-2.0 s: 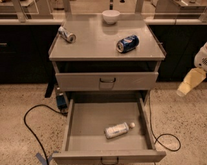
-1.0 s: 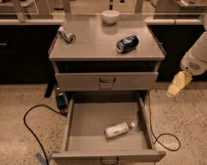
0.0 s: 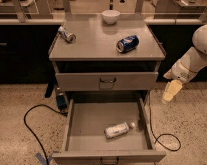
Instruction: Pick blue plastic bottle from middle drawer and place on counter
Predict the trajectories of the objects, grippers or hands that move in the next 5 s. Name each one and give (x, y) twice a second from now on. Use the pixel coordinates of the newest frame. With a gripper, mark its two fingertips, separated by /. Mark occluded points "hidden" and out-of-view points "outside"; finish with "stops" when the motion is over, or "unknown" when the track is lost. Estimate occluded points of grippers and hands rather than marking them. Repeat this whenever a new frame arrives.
robot gripper with yellow fingers: (164, 102)/(164, 76) (159, 110)/(157, 83) (152, 119)/(151, 91) (148, 124)/(147, 97) (146, 127)/(145, 98) (135, 136)/(131, 105) (130, 139)/(125, 108) (127, 142)/(120, 112) (123, 144)/(115, 116) (121, 148)/(114, 119) (120, 149)/(113, 120)

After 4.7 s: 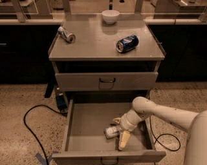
clear plastic bottle with blue-white label: (119, 130) (119, 130) (119, 130) (119, 130) (119, 130) (119, 130) (118, 132) (118, 132) (116, 128) (112, 122) (101, 107)
robot gripper with yellow fingers: (121, 149)/(113, 120) (119, 149)/(113, 120) (118, 150)/(114, 120) (117, 145)/(114, 116) (118, 144)/(114, 116) (118, 145)/(115, 118) (116, 143)/(114, 122) (114, 139)/(112, 125) (111, 135)/(110, 122) (106, 127)/(106, 116) (94, 113)/(94, 101)

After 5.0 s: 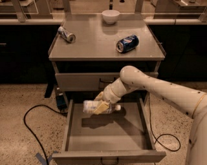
clear plastic bottle with blue-white label: (101, 107) (93, 96) (90, 88) (88, 77) (84, 55) (81, 40) (82, 37) (88, 32) (92, 32) (93, 34) (94, 37)
robot gripper with yellow fingers: (94, 113)/(94, 101) (86, 102)/(85, 90) (83, 95)/(82, 82) (82, 84)/(81, 71) (78, 63)/(76, 47) (75, 49)/(72, 31) (77, 46)/(74, 28) (82, 40)/(79, 24) (86, 40)/(84, 24) (87, 42)/(85, 27) (87, 44)/(86, 30)

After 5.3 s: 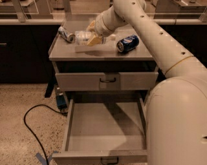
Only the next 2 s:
clear plastic bottle with blue-white label: (94, 38) (92, 42) (91, 44) stops
robot gripper with yellow fingers: (88, 45)/(86, 32) (86, 49)/(84, 36) (85, 52)/(84, 38) stops

